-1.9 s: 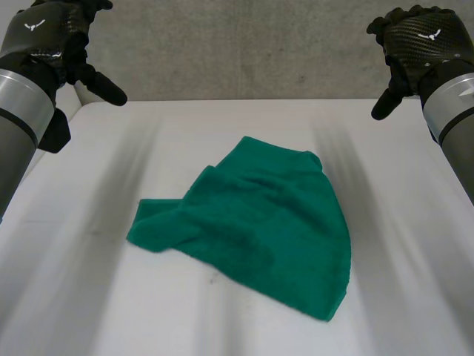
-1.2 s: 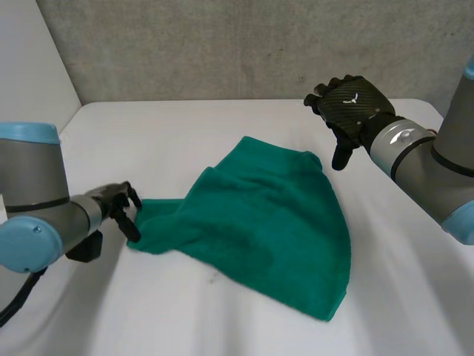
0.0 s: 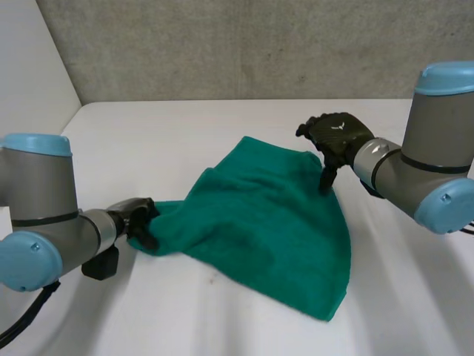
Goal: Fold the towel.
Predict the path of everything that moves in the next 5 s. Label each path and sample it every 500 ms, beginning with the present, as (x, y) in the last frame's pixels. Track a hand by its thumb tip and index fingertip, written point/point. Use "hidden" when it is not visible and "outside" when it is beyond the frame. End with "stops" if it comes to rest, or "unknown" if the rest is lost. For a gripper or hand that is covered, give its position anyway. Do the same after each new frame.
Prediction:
green towel: (261, 222) (258, 226) (254, 154) (270, 151) (259, 204) (257, 209) (249, 193) (259, 213) (255, 184) (246, 140) (249, 169)
left five-fingered robot hand: (154, 247)/(157, 217) (160, 205)/(170, 189) (148, 134)/(157, 117) (158, 149)/(168, 134) (154, 211)/(164, 193) (149, 244)/(159, 225) (140, 244)/(151, 226) (142, 241)/(153, 224) (136, 212)/(146, 195) (127, 177)/(136, 158) (131, 202)/(140, 182)
right five-fingered robot hand: (324, 191)/(298, 134) (256, 189)/(207, 139) (288, 106)/(262, 71) (312, 118)/(294, 88) (325, 193)/(295, 143) (323, 197)/(286, 163) (318, 154)/(299, 135) (371, 201)/(354, 185) (377, 193)/(362, 176) (366, 165)/(356, 148) (355, 211)/(340, 194)

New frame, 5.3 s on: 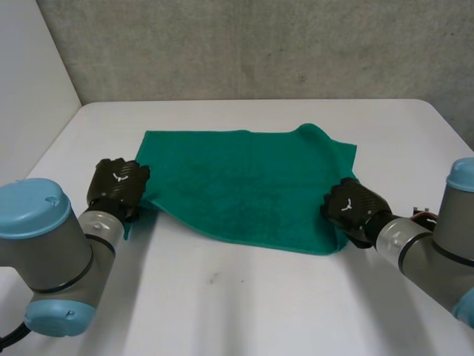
green towel: (250, 187) (250, 185) (248, 181) (250, 187) (255, 201) (259, 205) (256, 201) (253, 197) (263, 194) stops
left five-fingered robot hand: (134, 217)/(143, 197) (136, 221)/(145, 201) (137, 227)/(145, 206) (117, 233)/(126, 215) (105, 226)/(115, 207) (122, 196)/(134, 173) (124, 192)/(139, 154) (127, 187)/(144, 134) (126, 194)/(143, 141) (125, 201)/(142, 148) (125, 209)/(143, 154)
right five-fingered robot hand: (348, 238)/(330, 221) (352, 226)/(337, 208) (374, 209)/(366, 191) (396, 213)/(387, 194) (415, 209)/(404, 190) (398, 192)/(388, 171) (380, 179)/(371, 151) (363, 165)/(353, 130) (382, 160)/(375, 144) (402, 181)/(392, 149) (411, 211)/(399, 178)

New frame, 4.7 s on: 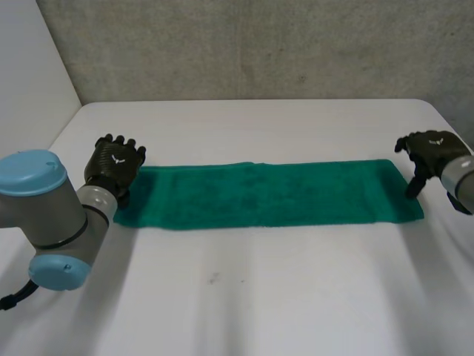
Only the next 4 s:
green towel: (265, 194) (265, 194) (265, 198) (265, 202) (265, 205) (271, 205) (237, 203) (231, 208) (227, 211)
left five-fingered robot hand: (124, 205)/(141, 151) (125, 211)/(144, 156) (130, 208)/(148, 151) (134, 204)/(152, 146) (139, 200)/(156, 142) (203, 197)/(223, 136) (173, 194)/(185, 130) (213, 198)/(221, 138) (201, 236)/(198, 184)
right five-fingered robot hand: (410, 195)/(397, 149) (411, 222)/(401, 197) (362, 217)/(341, 185) (312, 211)/(282, 174) (263, 206)/(223, 162) (357, 226)/(346, 208) (244, 216)/(222, 183) (275, 201)/(259, 144) (266, 225)/(252, 177)

